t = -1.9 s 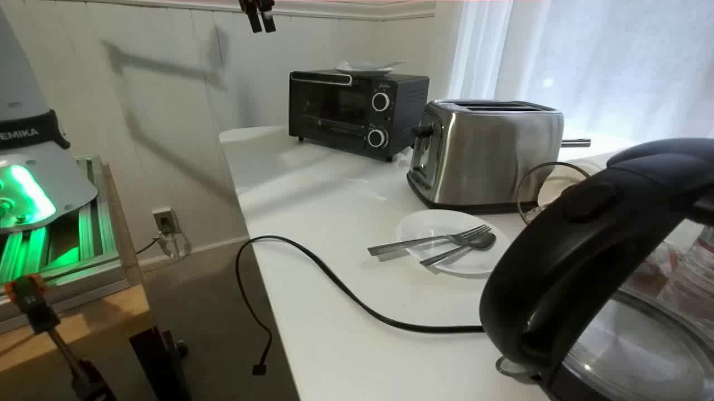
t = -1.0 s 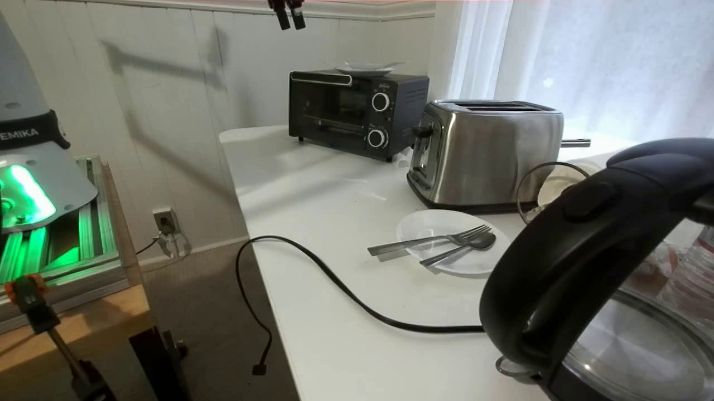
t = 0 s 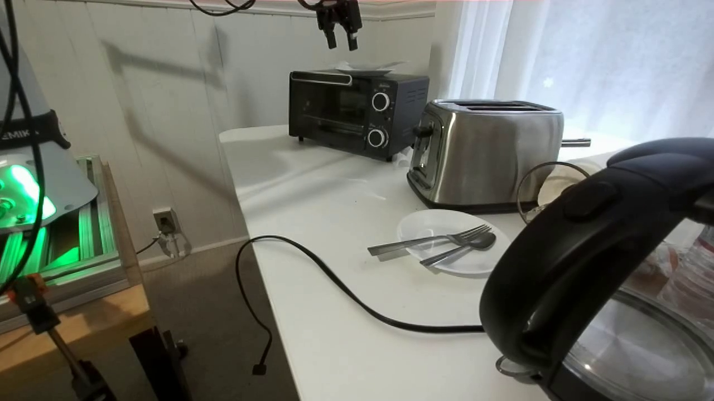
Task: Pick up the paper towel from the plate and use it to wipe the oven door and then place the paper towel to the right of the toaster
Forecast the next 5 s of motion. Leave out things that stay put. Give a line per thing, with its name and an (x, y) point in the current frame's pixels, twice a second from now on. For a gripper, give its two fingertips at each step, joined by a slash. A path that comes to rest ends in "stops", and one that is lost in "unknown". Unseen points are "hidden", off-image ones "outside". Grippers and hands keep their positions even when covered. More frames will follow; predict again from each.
white paper towel: (368, 66) (368, 66) (368, 65) (368, 64) (367, 61) (364, 57) (339, 50) (314, 43) (298, 65) (309, 81) (314, 81)
gripper: (353, 50)/(334, 48) (363, 62)/(344, 60) (368, 69)/(351, 67) (367, 73)/(354, 72) (364, 72)/(360, 72) (359, 66)/(359, 66) (333, 35)/(333, 35) (300, 27)/(300, 27) (290, 54)/(291, 54) (304, 71)/(304, 71) (309, 70)/(309, 69)

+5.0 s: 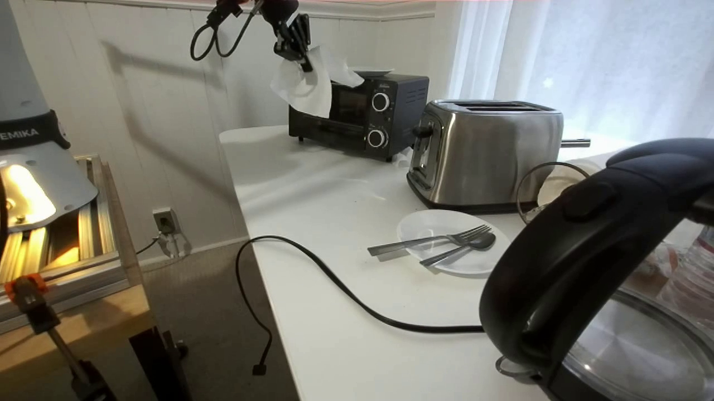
white paper towel: (314, 81) (314, 101) (324, 119) (330, 129) (328, 131) (318, 131) (301, 129) (312, 117) (324, 105) (326, 107) (328, 110)
gripper: (309, 70)/(309, 69) (310, 87)/(310, 87) (319, 103)/(319, 103) (336, 118)/(336, 118) (335, 123)/(335, 122) (310, 121)/(311, 121) (299, 118)/(300, 118) (304, 114)/(304, 113) (317, 87)/(317, 87) (336, 93)/(337, 93) (322, 92)/(322, 92)

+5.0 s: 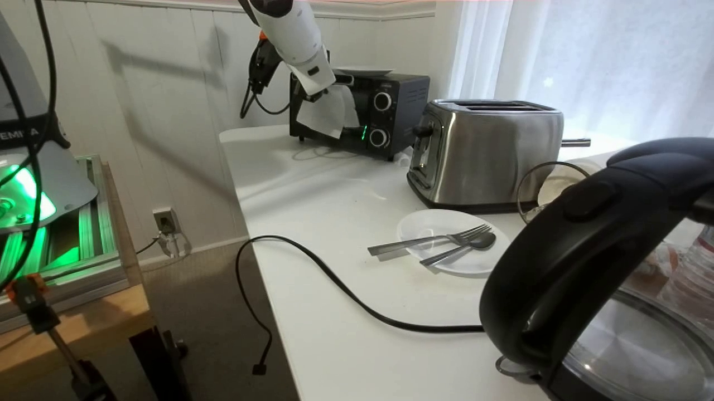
white paper towel: (328, 110) (305, 112) (317, 120) (332, 127) (340, 137) (307, 160) (314, 182) (356, 196) (420, 159) (441, 163) (449, 199)
gripper: (322, 92)/(322, 92) (298, 96)/(298, 95) (303, 104)/(303, 103) (330, 109)/(330, 109) (336, 119)/(336, 119) (308, 150)/(308, 150) (310, 171)/(310, 171) (353, 182)/(353, 182) (412, 150)/(412, 150) (434, 148)/(435, 148) (435, 181)/(436, 181)

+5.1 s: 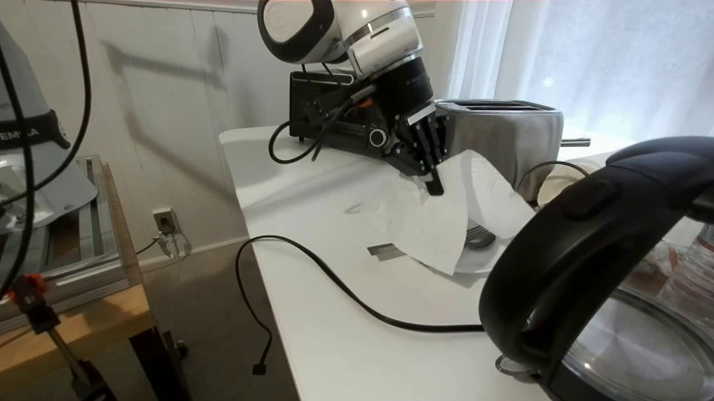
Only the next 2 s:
white paper towel: (450, 212) (442, 242) stops
gripper: (437, 192)/(440, 190) (440, 210)/(461, 191) (389, 177)/(418, 151) (350, 122)/(365, 104) outside

